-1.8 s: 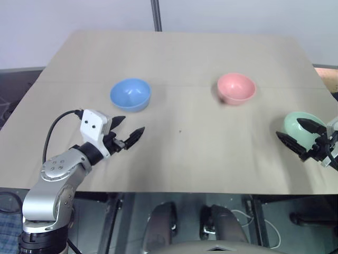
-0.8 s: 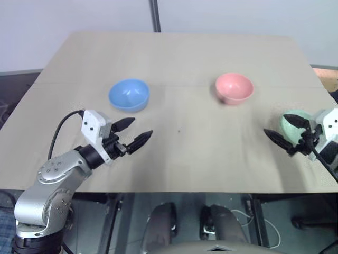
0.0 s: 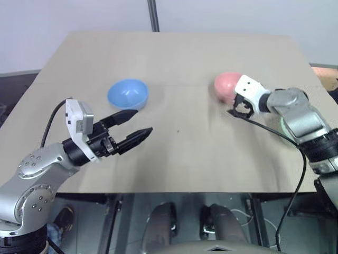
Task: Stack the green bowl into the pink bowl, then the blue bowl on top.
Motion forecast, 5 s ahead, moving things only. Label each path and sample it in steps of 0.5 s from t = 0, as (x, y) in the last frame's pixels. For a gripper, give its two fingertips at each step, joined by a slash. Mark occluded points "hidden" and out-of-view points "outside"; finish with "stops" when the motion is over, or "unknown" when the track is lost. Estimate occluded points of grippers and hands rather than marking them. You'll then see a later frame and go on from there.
pink bowl: (235, 89) (229, 88) (214, 84) (182, 113) (185, 117) (186, 120) stops
green bowl: (304, 130) (301, 129) (301, 129) (301, 129) (301, 129) (301, 129) (301, 129) (304, 130) (293, 123) (238, 105) (192, 107)
left gripper: (138, 111)/(153, 128) (141, 106)/(156, 124) (142, 105)/(157, 123) (148, 108)/(162, 126) (149, 109)/(162, 128) (153, 108)/(165, 128) (161, 105)/(172, 125) (165, 104)/(174, 124) (164, 106)/(173, 126) (160, 110)/(170, 129) (158, 113)/(167, 132)
right gripper: (236, 96)/(227, 111) (228, 96)/(223, 106) (220, 96)/(218, 100) (186, 126)/(184, 130) (205, 107)/(194, 122) (245, 104)/(229, 125) (289, 124)/(272, 140) (293, 137)/(280, 147) (281, 130)/(277, 134) (232, 115)/(228, 118) (194, 113)/(187, 123)

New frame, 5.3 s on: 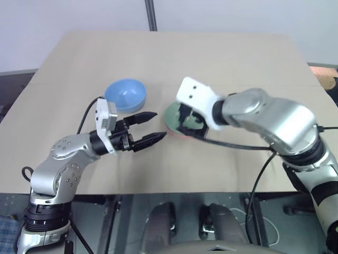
blue bowl: (126, 96) (126, 96) (127, 95) (130, 96) (132, 95) (133, 94) (133, 94) (131, 94) (127, 90) (145, 84) (175, 97)
left gripper: (157, 114)/(167, 133) (140, 104)/(153, 120) (118, 93)/(136, 104) (127, 99)/(139, 107) (135, 103)/(141, 107) (140, 96)/(146, 103) (138, 94)/(151, 113) (128, 102)/(141, 115) (135, 103)/(139, 106) (149, 98)/(153, 102) (172, 108)/(174, 117)
right gripper: (191, 111)/(176, 129) (224, 96)/(207, 115) (257, 88)/(239, 107) (255, 88)/(238, 109) (254, 89)/(237, 112) (253, 92)/(237, 115) (252, 95)/(237, 117) (253, 96)/(237, 119) (254, 97)/(238, 120) (257, 98)/(242, 122) (261, 99)/(246, 123)

